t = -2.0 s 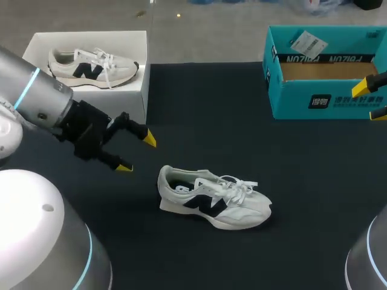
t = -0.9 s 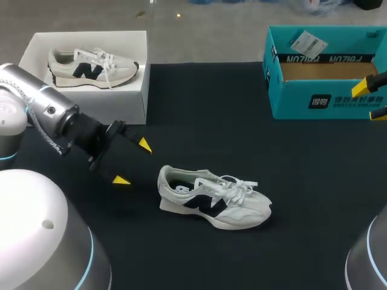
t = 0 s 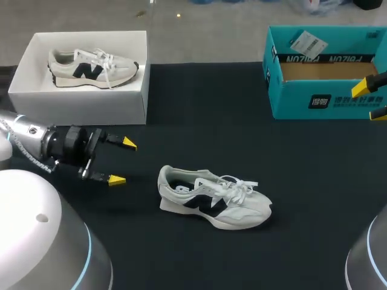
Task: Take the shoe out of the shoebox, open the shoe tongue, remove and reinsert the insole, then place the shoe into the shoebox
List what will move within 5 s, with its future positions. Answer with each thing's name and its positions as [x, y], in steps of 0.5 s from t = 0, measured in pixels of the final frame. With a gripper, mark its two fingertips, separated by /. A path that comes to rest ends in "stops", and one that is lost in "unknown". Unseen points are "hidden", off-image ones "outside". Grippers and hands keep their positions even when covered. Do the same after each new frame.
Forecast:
robot's left gripper: [136, 150]/[126, 179] [133, 151]/[128, 181] [132, 156]/[123, 184] [133, 154]/[132, 182] [132, 159]/[133, 187] [134, 161]/[132, 188] [135, 162]/[133, 190] [153, 168]/[144, 194] [168, 173]/[157, 196] [180, 179]/[168, 202] [185, 183]/[174, 207]

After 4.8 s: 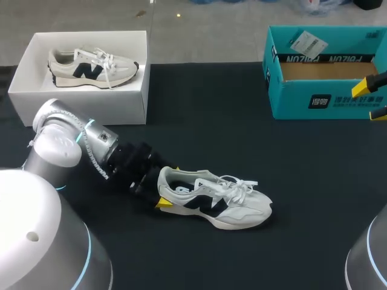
robot's left gripper: [183, 182]/[172, 205] [184, 183]/[175, 206] [183, 184]/[174, 206] [182, 184]/[177, 206] stops
robot's right gripper: [352, 96]/[369, 116] [352, 96]/[369, 115] [352, 96]/[369, 115] [352, 96]/[369, 116] [352, 96]/[369, 116] [352, 96]/[369, 116] [352, 96]/[369, 116] [330, 108]/[350, 125] [274, 160]/[301, 178] [264, 171]/[291, 189] [246, 177]/[277, 195]

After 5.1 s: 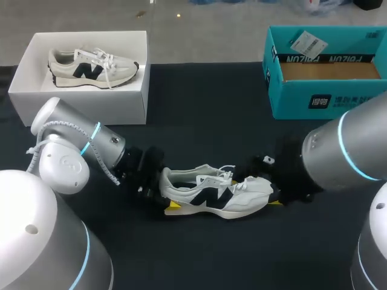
robot's right gripper: [236, 182]/[269, 198] [208, 181]/[245, 193] [182, 188]/[220, 193] [166, 185]/[202, 189] [166, 177]/[201, 179] [183, 178]/[217, 176] [187, 182]/[219, 178] [195, 184]/[226, 177] [208, 177]/[229, 170] [216, 170]/[217, 169] [236, 159]/[237, 159]

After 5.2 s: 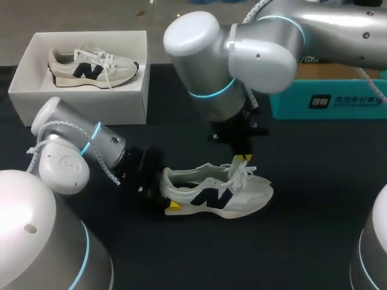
robot's right gripper: [246, 159]/[247, 159] [261, 171]/[262, 171] [265, 185]/[266, 185] [256, 180]/[271, 182] [234, 154]/[267, 161] [216, 148]/[252, 155] [207, 157]/[242, 148] [207, 161]/[221, 149] [207, 154]/[207, 154] [207, 163]/[207, 163] [209, 167]/[209, 167]

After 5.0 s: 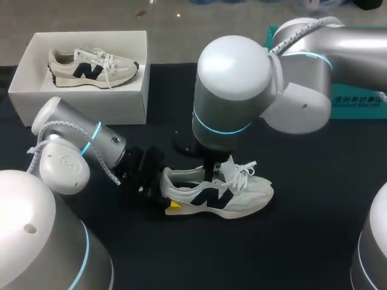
black insole with white logo: [214, 195] [214, 195] [214, 195] [214, 195] [214, 195] [214, 195] [214, 194] [215, 193] [216, 191] [218, 188] [221, 184]
robot's right gripper: [209, 167]/[209, 167] [200, 169]/[200, 169] [208, 181]/[208, 181] [209, 181]/[209, 181] [206, 184]/[206, 184] [207, 187]/[207, 183] [209, 196]/[209, 185] [210, 195]/[210, 194] [215, 185]/[215, 184] [221, 180]/[221, 179] [228, 179]/[229, 178]

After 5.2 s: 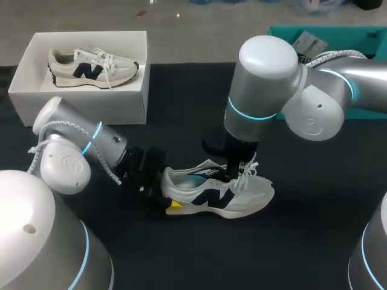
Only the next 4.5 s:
black insole with white logo: [222, 182] [224, 180] [223, 178] [215, 178] [212, 178] [209, 179] stops
robot's right gripper: [230, 177]/[230, 177] [229, 171]/[229, 171] [232, 167]/[232, 167] [223, 169]/[223, 168] [203, 167]/[203, 166] [204, 174]/[206, 159] [209, 170]/[208, 156] [204, 171]/[203, 159] [194, 172]/[192, 161] [194, 174]/[192, 165]

